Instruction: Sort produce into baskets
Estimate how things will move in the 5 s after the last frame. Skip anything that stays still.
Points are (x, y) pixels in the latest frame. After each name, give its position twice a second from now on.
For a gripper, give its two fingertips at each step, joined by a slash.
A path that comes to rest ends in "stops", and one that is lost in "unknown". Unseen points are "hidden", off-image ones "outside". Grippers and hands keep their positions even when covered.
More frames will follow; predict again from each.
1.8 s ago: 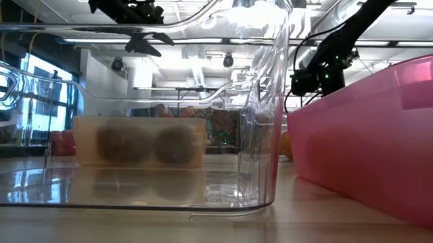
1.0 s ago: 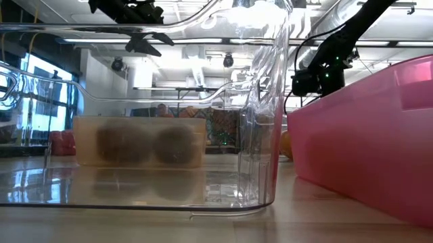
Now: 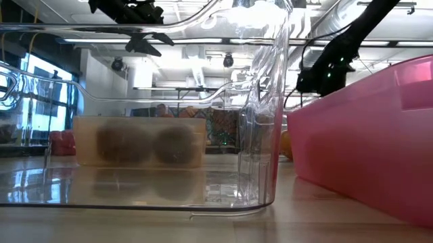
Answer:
red bell pepper: hidden hidden (286, 45) (230, 8) (211, 1) (203, 14) (178, 76) (94, 133) (76, 131) stops
robot's left gripper: (161, 55)/(173, 46) (170, 52)/(181, 34) (194, 11)/outside outside outside outside outside outside outside outside outside
robot's right gripper: (319, 144)/(339, 147) (307, 89)/(323, 97) (262, 40)/(269, 64) outside/(210, 21) outside outside/(182, 4) outside/(181, 28) outside/(221, 6) (269, 3)/(285, 26) (262, 20)/(278, 44) (253, 27)/(271, 51)

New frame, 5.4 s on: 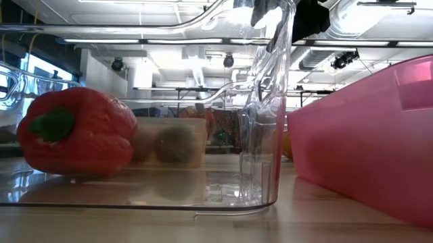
red bell pepper: hidden hidden hidden hidden hidden hidden (176, 3) (184, 81) (196, 143) stops
robot's left gripper: outside outside outside outside outside outside (175, 2)/outside (178, 40)/outside (133, 70)/(145, 4) (117, 74)/(131, 73) (91, 123)/(123, 115)
robot's right gripper: (252, 25)/(270, 50) (251, 24)/(269, 50) (250, 23)/(269, 49) (249, 21)/(268, 49) (252, 25)/(271, 51) (254, 28)/(272, 52) (255, 15)/(272, 40) (269, 16)/(282, 36) outside/(286, 10) (265, 16)/(280, 23) (251, 39)/(271, 48)

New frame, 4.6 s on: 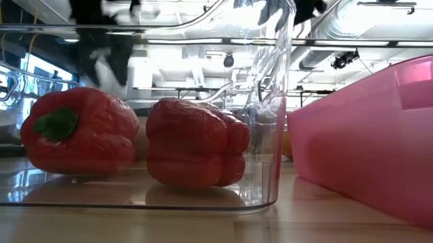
red bell pepper: hidden hidden hidden hidden hidden hidden hidden hidden hidden (146, 52) (128, 21)
robot's left gripper: (102, 87)/(124, 87) (84, 121)/(117, 115) (49, 124)/(87, 122) (53, 124)/(90, 121) (52, 125)/(90, 123) (53, 124)/(90, 121) (43, 132)/(81, 134) (50, 145)/(85, 148) (88, 127)/(105, 125) (158, 64)/(170, 47) (123, 38)/outside
robot's right gripper: (262, 24)/(279, 30) (250, 40)/(269, 49) (253, 47)/(268, 55) (254, 49)/(267, 57) (254, 49)/(266, 57) (254, 49)/(266, 56) (254, 49)/(266, 56) (255, 49)/(266, 57) (255, 50)/(266, 57) (258, 56)/(267, 61) (252, 46)/(253, 63)

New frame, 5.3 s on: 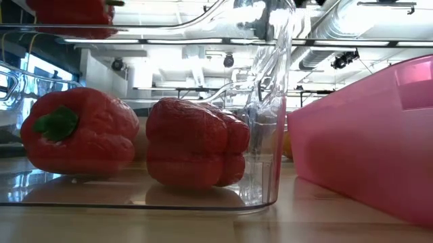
red bell pepper: (80, 131) (80, 131) (78, 131) (73, 131) stops
red bell pepper: (197, 143) (197, 143) (200, 143) (212, 142) (214, 146) stops
red bell pepper: (73, 9) (105, 4) (148, 26) (170, 122) (166, 142) stops
robot's left gripper: (91, 37)/outside (116, 28)/outside (156, 39)/outside (130, 41)/outside outside outside outside outside outside outside (334, 14)/outside
robot's right gripper: outside/(241, 26) outside outside outside/(333, 11) outside/(324, 22) outside/(306, 25) outside/(305, 26) outside/(305, 26) outside/(311, 24) outside outside

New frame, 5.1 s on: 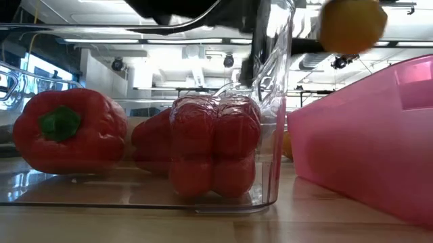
robot's left gripper: (340, 40)/outside (346, 53)/(368, 4) (320, 45)/outside (180, 46)/(191, 13) (153, 29)/outside (153, 29)/outside (152, 33)/outside (151, 36)/outside (151, 37)/outside (150, 39)/outside (148, 45)/(154, 3)

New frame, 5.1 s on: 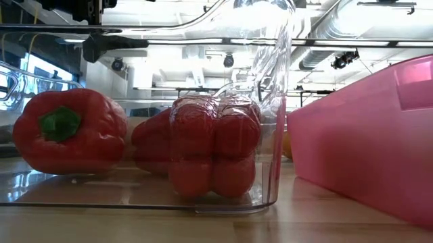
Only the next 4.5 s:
pink plastic basket: (371, 140) (363, 140) (359, 140) stops
robot's left gripper: (148, 45)/(154, 3) (147, 46)/(153, 5) (147, 46)/(154, 4) outside outside outside outside outside outside (148, 22)/outside
robot's right gripper: outside outside outside outside/(409, 7) (201, 16)/(219, 43) (180, 64)/(198, 87) (180, 58)/(197, 84) (170, 26)/(182, 59) outside/(220, 17) outside/(291, 23)

